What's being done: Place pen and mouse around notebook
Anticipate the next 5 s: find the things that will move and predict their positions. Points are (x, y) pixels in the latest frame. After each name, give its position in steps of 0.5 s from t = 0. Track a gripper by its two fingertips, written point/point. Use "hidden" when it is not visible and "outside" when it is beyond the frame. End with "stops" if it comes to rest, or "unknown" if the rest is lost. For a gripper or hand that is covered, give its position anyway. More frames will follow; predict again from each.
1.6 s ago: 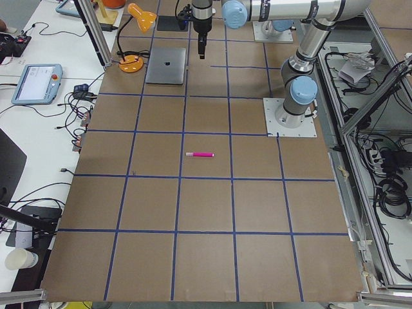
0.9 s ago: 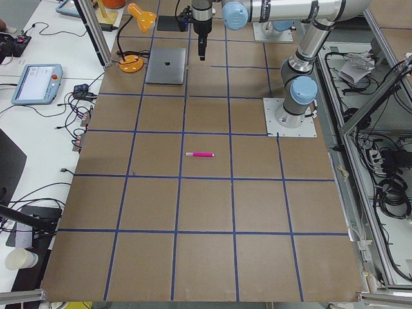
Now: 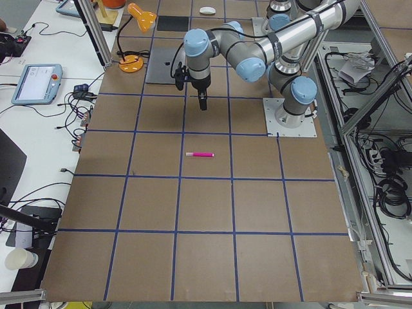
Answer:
white computer mouse: (207, 10) (207, 10) (207, 10) (207, 10) (207, 10) (206, 8) (204, 6) (190, 8) (172, 12) (171, 19) (172, 22)
robot's left gripper: (204, 110)/(203, 94) (200, 131)/(201, 114) (200, 138)/(201, 122) (201, 150)/(201, 134) (201, 155)/(200, 139) (199, 159)/(198, 143) (197, 161)/(197, 146) (197, 161)/(197, 148) (198, 161)/(198, 148) (198, 162)/(197, 149) (198, 158)/(198, 154)
robot's right gripper: outside outside (206, 11)/(208, 3) (208, 15)/(209, 7) (207, 16)/(207, 8) (207, 16)/(208, 9) (205, 12)/(205, 7) (187, 5)/(187, 0) (171, 18)/(172, 13) (172, 25)/(173, 20) (172, 24)/(173, 17)

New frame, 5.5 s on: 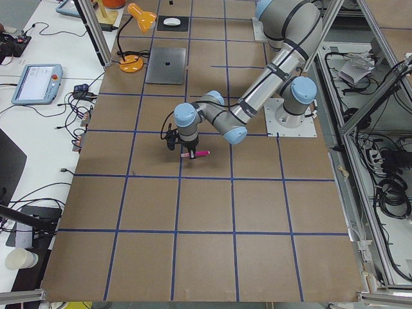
pink pen: (195, 154) (189, 132) (184, 110) (181, 91) (186, 78) (191, 65) (194, 64) (197, 66) stops
robot's left gripper: (194, 156)/(194, 153) (182, 141)/(181, 138) (178, 115)/(177, 113) (181, 92)/(179, 90) (187, 73)/(184, 72) (194, 67)/(191, 66) (198, 66)/(195, 65) (199, 67)/(197, 67) (202, 65)/(191, 62) (191, 64)/(179, 57) (181, 64)/(174, 53)
robot's right gripper: (171, 7)/outside outside stops

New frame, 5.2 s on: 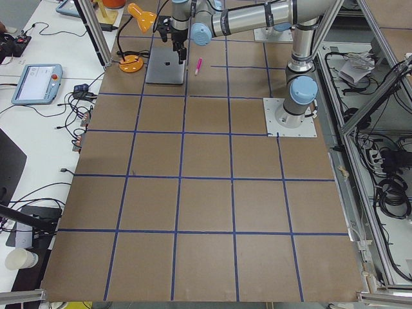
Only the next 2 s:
robot's left gripper: (181, 64)/(176, 52) (190, 61)/(186, 49) (201, 64)/(199, 51) (199, 69)/(199, 56) (199, 70)/(199, 57)

